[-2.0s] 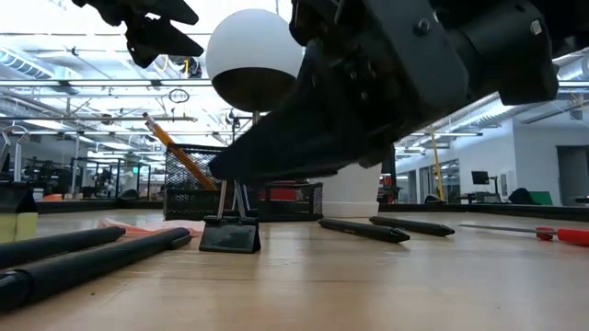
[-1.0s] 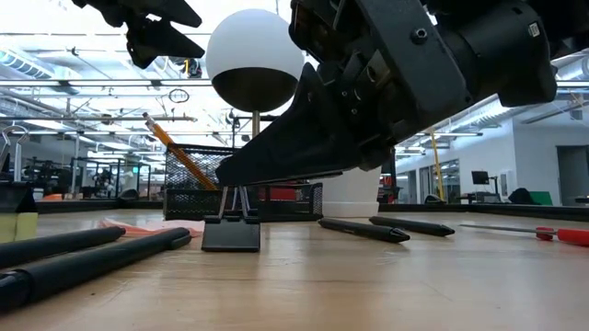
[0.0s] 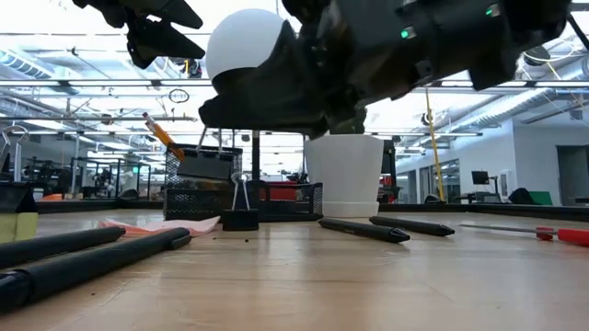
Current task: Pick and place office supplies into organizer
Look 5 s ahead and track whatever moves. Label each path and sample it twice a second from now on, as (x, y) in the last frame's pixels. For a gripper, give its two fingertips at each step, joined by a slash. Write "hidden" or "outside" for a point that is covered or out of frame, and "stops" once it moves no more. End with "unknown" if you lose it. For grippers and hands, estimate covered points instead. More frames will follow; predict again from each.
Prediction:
black binder clip: (208, 152) (204, 147) (220, 157) (222, 163) (221, 187) (221, 201) stops
robot's right gripper: (209, 121)/(210, 122) (208, 122)/(208, 122) (223, 138)/(223, 138) (226, 140)/(226, 140) (226, 141)/(229, 141) (216, 137)/(221, 139) (208, 134)/(211, 137) (243, 109)/(235, 120) (244, 137)/(240, 140) (257, 156)/(254, 156) (257, 160)/(255, 161)

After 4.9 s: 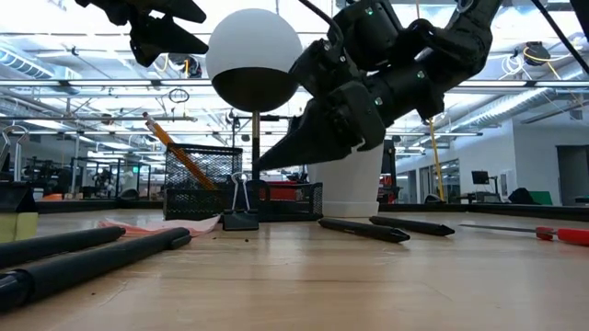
black binder clip: (240, 207) (240, 207) (240, 207) (240, 207) (240, 207) (240, 207) (240, 207) (235, 197) (216, 152) (209, 131) (218, 156)
robot's right gripper: (259, 163)/(256, 164) (258, 168)/(256, 169) (253, 180)/(252, 180) (246, 182)/(245, 182) (237, 185)/(237, 185) (239, 188)/(239, 188) (239, 189)/(239, 189) (237, 184)/(237, 185) (221, 140)/(221, 140) (214, 118)/(214, 118) (223, 145)/(223, 145)

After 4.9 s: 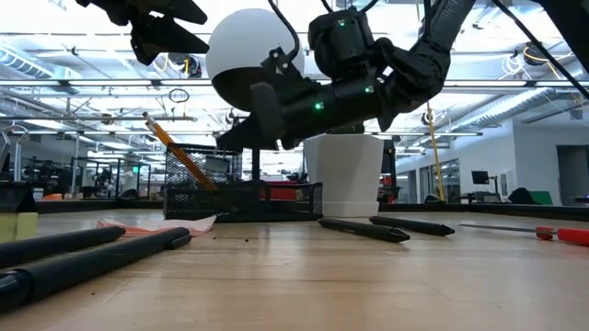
black binder clip: (218, 155) (219, 161) (200, 200) stops
black binder clip: (12, 177) (12, 177) (12, 177) (12, 177) (12, 177) (12, 177) (12, 177) (12, 177) (12, 177) (12, 177) (61, 160)
robot's left gripper: (208, 51)/(205, 24) (208, 51)/(205, 24) (205, 56)/(202, 28) (168, 37)/(153, 8) (50, 51)/outside (19, 98)/outside (37, 139)/outside (50, 153)/outside (57, 159)/outside (45, 157)/(2, 134) (46, 135)/(44, 134)
robot's right gripper: (222, 141)/(222, 142) (222, 147)/(223, 147) (221, 150)/(227, 150) (233, 131)/(236, 133) (242, 112)/(243, 115) stops

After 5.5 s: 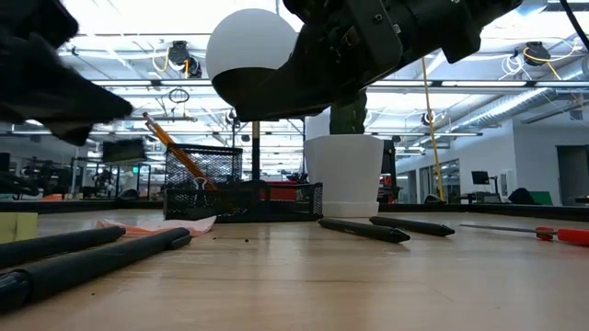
black binder clip: (121, 139) (185, 145) (199, 156) (197, 173) (196, 190) (194, 204) stops
robot's left gripper: (131, 111)/(130, 109) (189, 124)/(189, 122) (205, 135)/(205, 135) (204, 140)/(205, 137) (199, 129)/(199, 125) (78, 109)/(29, 60) (5, 149)/outside (10, 169)/outside (20, 222)/outside (17, 236)/outside outside

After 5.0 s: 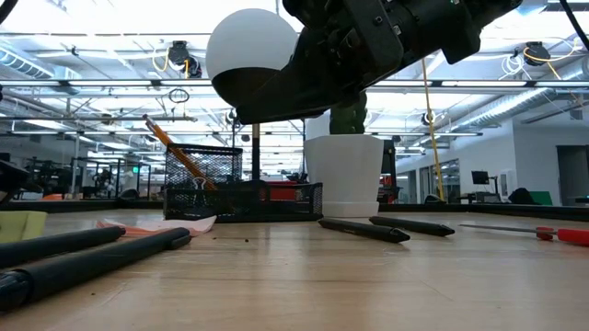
yellow eraser: (18, 226) (67, 193) (120, 160) (175, 140) (203, 141) (206, 142) (204, 142) (204, 140) (197, 175) (193, 211) (196, 211)
robot's left gripper: outside (77, 174)/(75, 173) (129, 142)/(128, 142) (185, 121)/(185, 120) (209, 131)/(210, 131) (209, 131)/(210, 131) (209, 131)/(210, 131) (209, 131)/(212, 129) (208, 130)/(214, 126) (210, 125)/(217, 115) (211, 122)/(214, 110)

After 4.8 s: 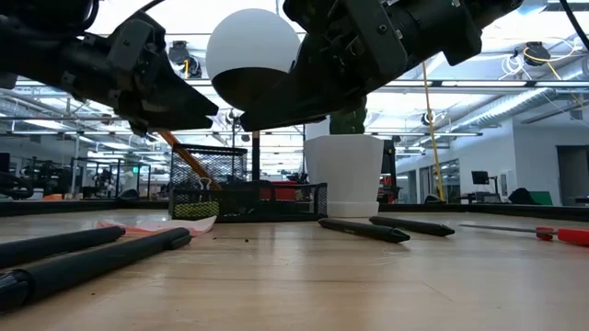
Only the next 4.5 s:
robot's left gripper: (211, 125)/(216, 113) (213, 97)/(216, 85) (213, 48)/(209, 23) (194, 6)/outside (194, 14)/outside (193, 19)/outside (194, 20)/outside (198, 24)/outside stops
robot's right gripper: (245, 123)/(246, 126) (245, 123)/(246, 126) (247, 126)/(248, 129) (279, 169)/(282, 171) (325, 173)/(328, 180) outside/(492, 17) outside outside outside outside

